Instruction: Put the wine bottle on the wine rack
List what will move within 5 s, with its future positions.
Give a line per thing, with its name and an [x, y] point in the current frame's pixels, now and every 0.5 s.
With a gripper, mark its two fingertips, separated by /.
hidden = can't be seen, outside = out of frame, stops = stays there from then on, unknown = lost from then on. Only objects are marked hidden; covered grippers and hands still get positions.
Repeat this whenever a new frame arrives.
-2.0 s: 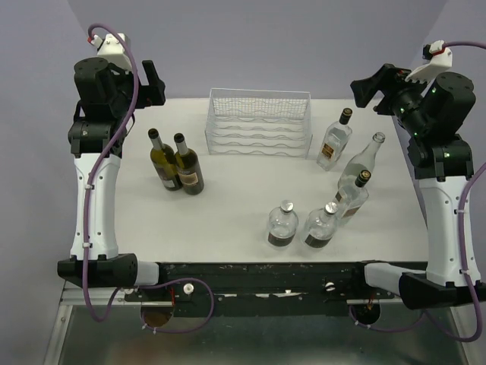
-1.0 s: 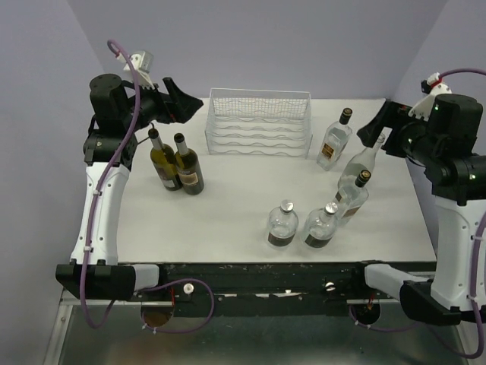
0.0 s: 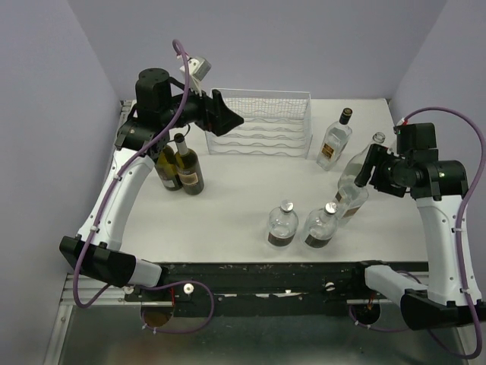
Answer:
clear square liquor bottle: [350, 200] [349, 200] [343, 187] [324, 163] [294, 148] [283, 141] [278, 139] [278, 139] [277, 132] [276, 128] [273, 126]
robot's left gripper: [225, 107]/[243, 118] [223, 108]/[242, 119] [223, 107]/[242, 119] [239, 115]/[255, 131] [258, 143]/[270, 166] [260, 141]/[270, 165] [256, 138]/[263, 159] [253, 124]/[254, 146] [265, 112]/[263, 132] [274, 111]/[271, 130] [269, 110]/[266, 129]
robot's right gripper: [357, 180]/[379, 188] [352, 178]/[367, 182] [355, 175]/[364, 176] [340, 136]/[349, 139] [313, 123]/[319, 128] [305, 123]/[310, 128] [300, 123]/[316, 131] [309, 113]/[328, 113] [310, 139]/[330, 133] [297, 160]/[312, 149] [296, 167]/[302, 163]

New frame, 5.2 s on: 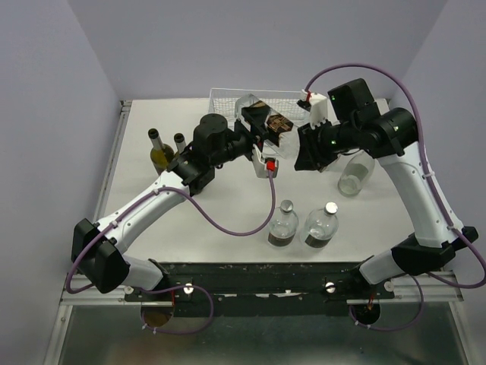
clear square liquor bottle: [272, 125] [273, 115] [281, 116] [290, 133] [286, 145] [282, 161] [284, 163] [291, 156] [296, 147] [293, 136] [292, 126]
robot's left gripper: [269, 108]/[267, 128] [268, 94]/[270, 119] [264, 88]/[269, 114] [228, 76]/[255, 98] [214, 82]/[245, 96] [213, 84]/[244, 96] [212, 84]/[243, 96] [212, 84]/[242, 96] [215, 84]/[244, 97] [216, 85]/[245, 97] [216, 89]/[245, 101]
robot's right gripper: [296, 166]/[303, 162] [293, 153]/[301, 150] [298, 148]/[306, 145] [302, 166]/[311, 163] [300, 181]/[308, 178] [298, 194]/[305, 191] [298, 196]/[305, 193] [302, 189]/[310, 187] [298, 178]/[305, 177] [296, 168]/[303, 167] [291, 154]/[298, 153]

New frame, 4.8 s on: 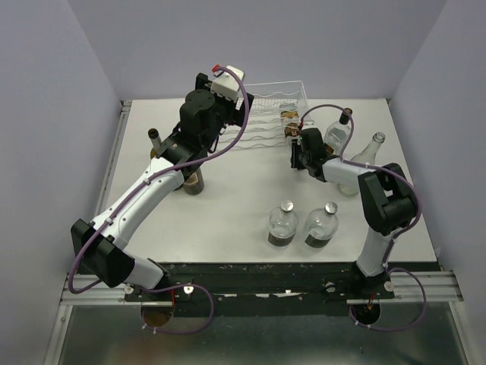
robot's left gripper: [216, 87]/[245, 100] [217, 89]/[245, 101] [217, 89]/[246, 102] [220, 92]/[248, 105] [220, 93]/[248, 106] [217, 94]/[246, 107] [218, 97]/[246, 112] [238, 118]/[260, 138] [237, 122]/[259, 141] [230, 120]/[254, 138] [226, 121]/[251, 138]
robot's right gripper: [292, 159]/[299, 158] [291, 149]/[299, 149] [288, 144]/[307, 144] [297, 153]/[308, 153] [299, 155]/[306, 155] [294, 154]/[310, 153] [295, 126]/[317, 127] [317, 163]/[341, 159] [311, 200]/[331, 193] [310, 206]/[331, 200] [312, 212]/[331, 208]

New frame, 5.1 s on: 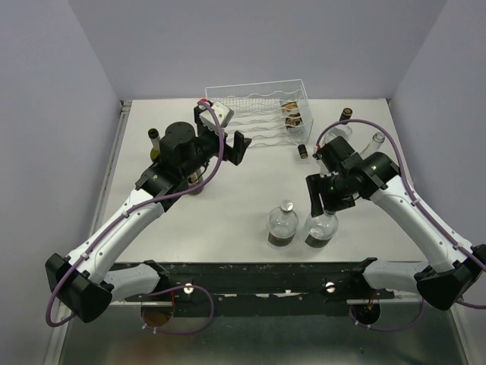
round clear bottle with silver cap: [320, 227] [317, 224] [312, 207] [300, 197] [279, 183] [274, 183] [271, 185] [273, 184] [280, 176] [281, 172] [280, 171]
robot's left gripper: [226, 121]/[250, 138] [225, 121]/[250, 138] [225, 124]/[250, 140] [229, 132]/[253, 145] [231, 136]/[254, 149] [232, 139]/[256, 151] [234, 159]/[256, 168] [233, 173]/[254, 181] [234, 170]/[255, 178] [229, 153]/[251, 162] [221, 147]/[245, 157]
robot's right gripper: [313, 214]/[331, 210] [319, 213]/[330, 211] [320, 188]/[331, 188] [305, 178]/[314, 180] [295, 167]/[303, 171] [296, 172]/[302, 175] [294, 185]/[300, 187] [292, 198]/[298, 198] [296, 202]/[303, 201] [290, 206]/[298, 205] [284, 200]/[299, 197]

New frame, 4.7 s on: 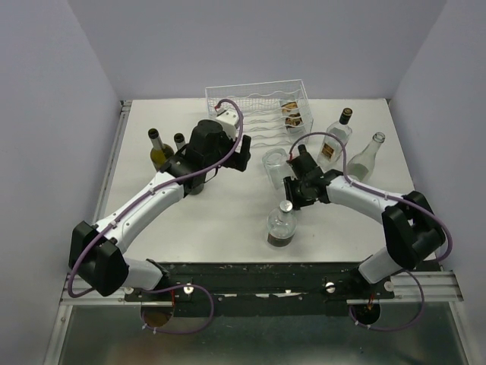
round clear bottle with silver cap: [279, 172] [280, 171] [281, 169] [287, 171] [293, 162] [294, 141] [293, 117] [291, 97] stops
robot's left gripper: [226, 145]/[249, 155] [220, 145]/[244, 155] [218, 144]/[242, 153] [213, 139]/[238, 148] [211, 138]/[236, 146] [205, 130]/[231, 138] [195, 124]/[223, 131] [195, 125]/[224, 132] [195, 126]/[223, 133] [195, 126]/[223, 133] [194, 119]/[223, 127]
robot's right gripper: [289, 206]/[297, 204] [283, 199]/[299, 196] [286, 198]/[295, 197] [293, 200]/[301, 198] [302, 199]/[311, 196] [296, 148]/[306, 146] [294, 127]/[303, 126] [293, 125]/[302, 124] [290, 115]/[309, 113] [294, 92]/[317, 91] [281, 147]/[302, 134]

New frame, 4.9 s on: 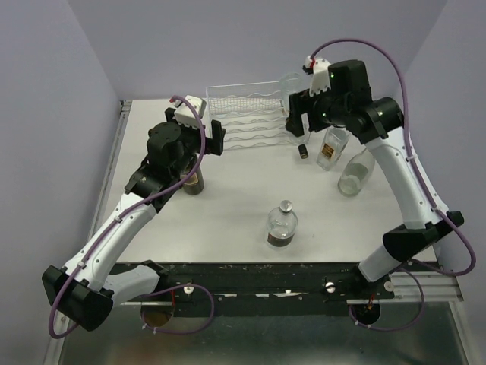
round clear bottle with silver cap: [282, 225] [282, 225] [282, 225] [280, 217] [277, 204] [265, 178] [253, 168] [251, 173] [249, 178] [252, 178] [255, 178]
robot's left gripper: [195, 120]/[223, 128] [186, 112]/[216, 119] [187, 118]/[217, 126] [187, 122]/[216, 129] [185, 126]/[215, 133] [197, 138]/[224, 145] [210, 148]/[234, 156] [230, 163]/[250, 172] [232, 172]/[252, 181] [231, 171]/[250, 179] [218, 155]/[241, 164]
robot's right gripper: [286, 128]/[308, 118] [270, 199]/[286, 180] [274, 219]/[288, 201] [284, 216]/[292, 208] [278, 185]/[287, 180] [269, 151]/[279, 151] [270, 153]/[277, 156] [273, 171]/[279, 173] [272, 190]/[278, 190] [274, 211]/[281, 209] [276, 214]/[284, 210]

